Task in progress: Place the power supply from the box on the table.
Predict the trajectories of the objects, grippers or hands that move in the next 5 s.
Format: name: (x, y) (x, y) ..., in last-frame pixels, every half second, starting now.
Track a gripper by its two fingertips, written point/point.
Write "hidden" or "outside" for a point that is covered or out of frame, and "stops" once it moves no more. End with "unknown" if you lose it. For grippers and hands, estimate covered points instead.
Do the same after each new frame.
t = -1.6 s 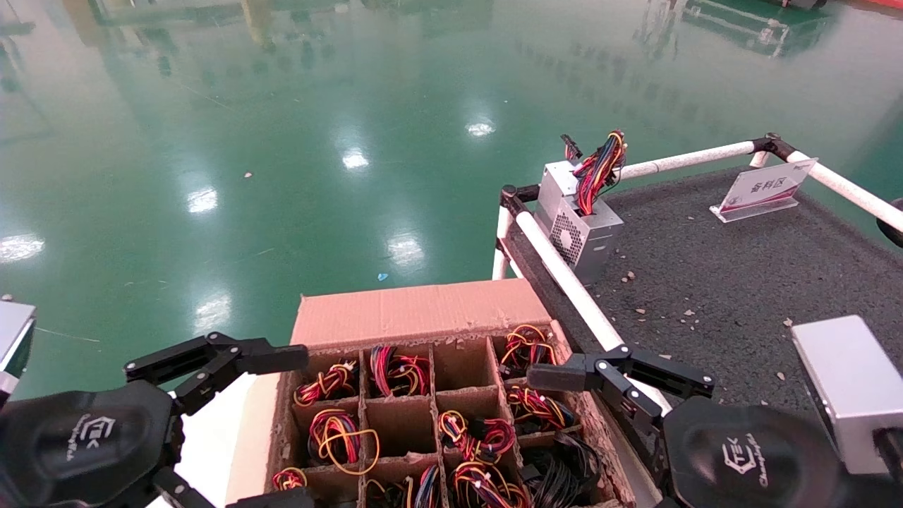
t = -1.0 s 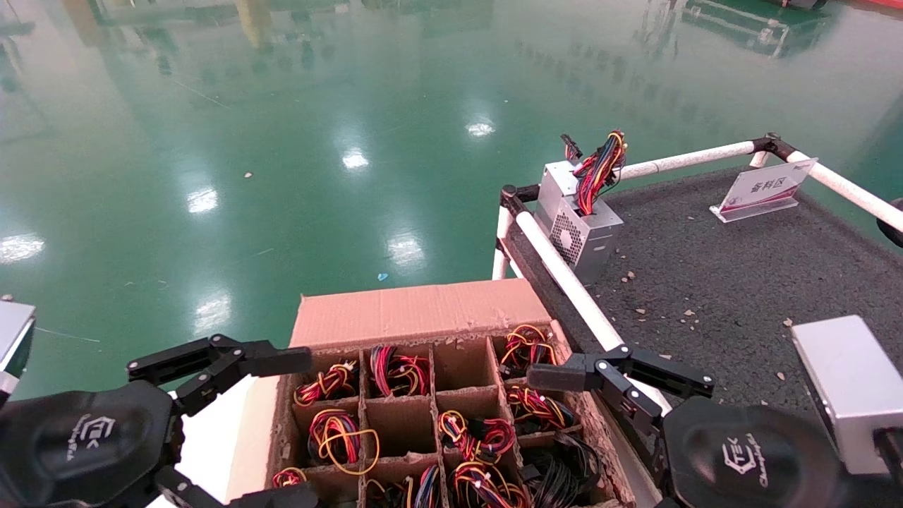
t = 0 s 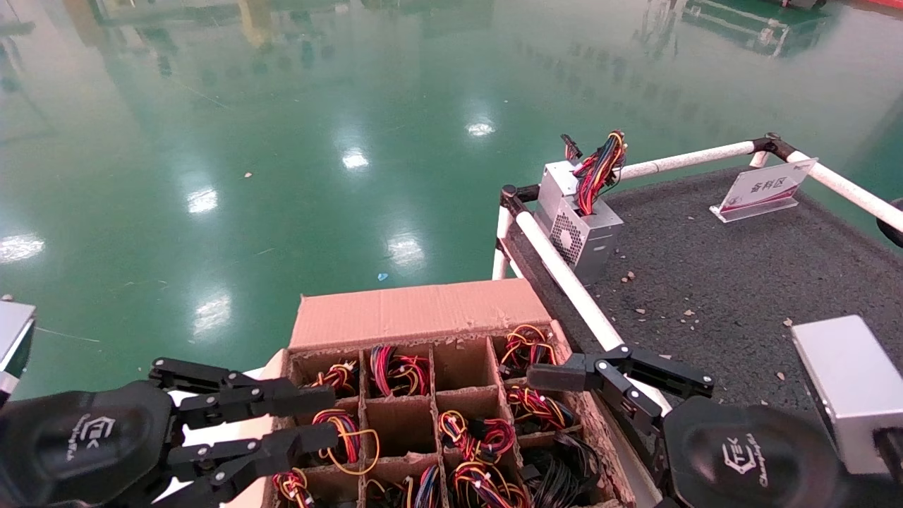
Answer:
grey power supply with coloured cables: (334, 446) (334, 446) (334, 446) (334, 446) (334, 446) (334, 446) (334, 446) (334, 446) (333, 442) (357, 396) (515, 243)
robot's left gripper: (260, 438)/(261, 402) (263, 423)/(263, 415) (263, 425)/(263, 412) (258, 445)/(260, 396) (243, 476)/(248, 377) (232, 492)/(240, 369) stops
robot's right gripper: outside/(529, 413) outside/(529, 414) outside/(503, 429) outside/(429, 466) (342, 507)/(376, 432) (325, 491)/(361, 422) (322, 493)/(353, 437) (328, 481)/(345, 453) (326, 459)/(332, 452) (306, 347)/(310, 345) (380, 40)/(384, 44)

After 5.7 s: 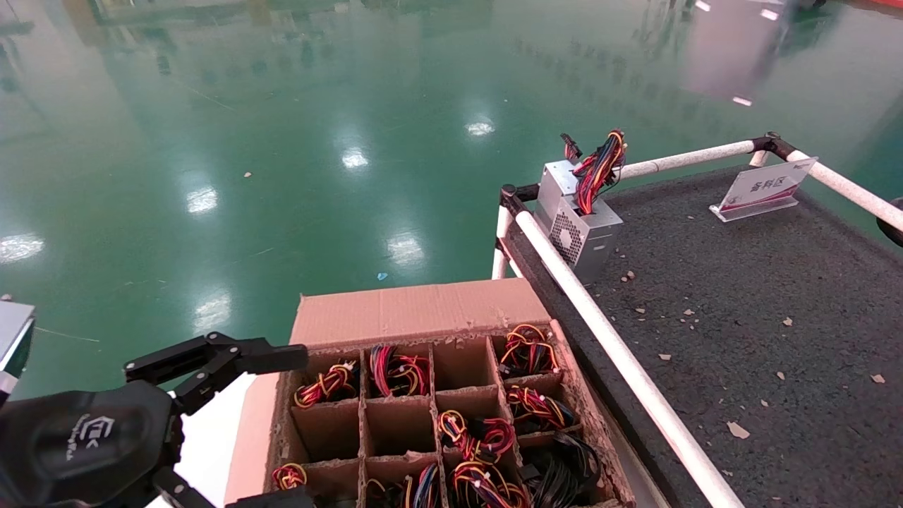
grey power supply with coloured cables: (735, 28) (691, 135) (696, 172) (669, 167) (655, 206) (641, 217) (633, 217) stops
robot's right gripper: outside outside (735, 27)/(737, 30) (717, 65)/(718, 67) (676, 109)/(678, 111) (655, 130)/(657, 131) (632, 142)/(634, 143) (626, 147)/(631, 150) (635, 150)/(651, 159) (649, 172)/(680, 184) (661, 164)/(699, 175)

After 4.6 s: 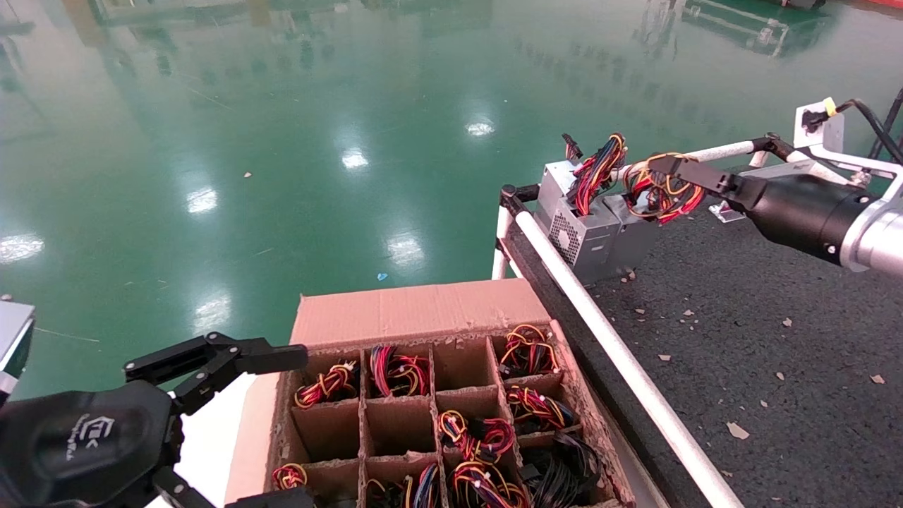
robot's right gripper: (652, 176)/(685, 187) (661, 157)/(700, 168) (654, 138)/(691, 153) (652, 162)/(685, 182) (675, 200)/(710, 215) (690, 214)/(727, 226) (688, 231)/(725, 236) (662, 188)/(696, 193) (654, 194)/(688, 189) (627, 228)/(658, 204) (589, 292)/(615, 246)

